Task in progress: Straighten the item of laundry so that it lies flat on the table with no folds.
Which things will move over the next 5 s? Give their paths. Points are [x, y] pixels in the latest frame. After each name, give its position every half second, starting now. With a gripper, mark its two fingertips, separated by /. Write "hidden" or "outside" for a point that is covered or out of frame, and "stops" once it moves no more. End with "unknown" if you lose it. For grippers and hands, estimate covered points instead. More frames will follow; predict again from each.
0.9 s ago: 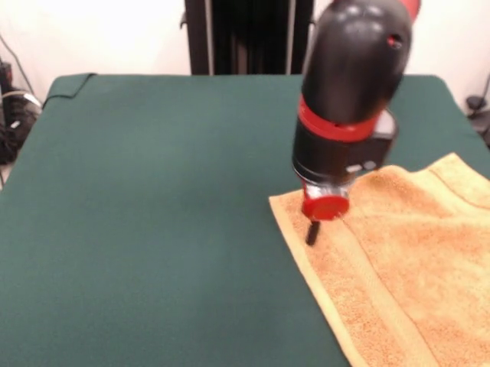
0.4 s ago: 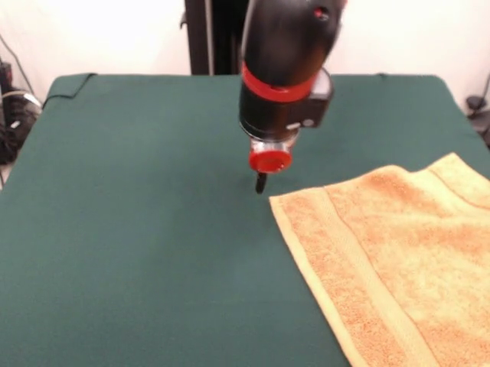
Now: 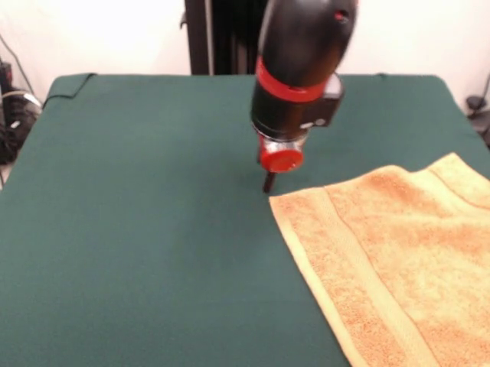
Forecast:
red gripper with black fingers: [266, 190]/[261, 163] [318, 194]/[307, 165] [351, 201]/[339, 170] [372, 241]/[355, 209] [370, 267]/[356, 233] [368, 271]/[355, 236] [359, 265]/[352, 230] [302, 220]/[302, 191] [262, 168]/[264, 141] [258, 136]/[258, 108] [314, 151]/[299, 122]

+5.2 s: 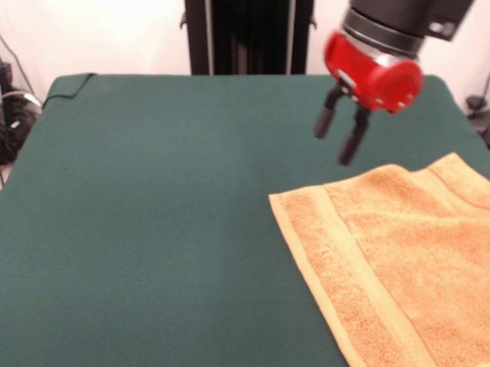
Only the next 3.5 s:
red gripper with black fingers: [344, 162]/[319, 136] [357, 188]/[333, 162] [335, 196]/[317, 170] [324, 206]/[308, 180] [322, 208]/[308, 182] [298, 200]/[288, 175] [207, 175]/[210, 151] [195, 154]/[199, 131]

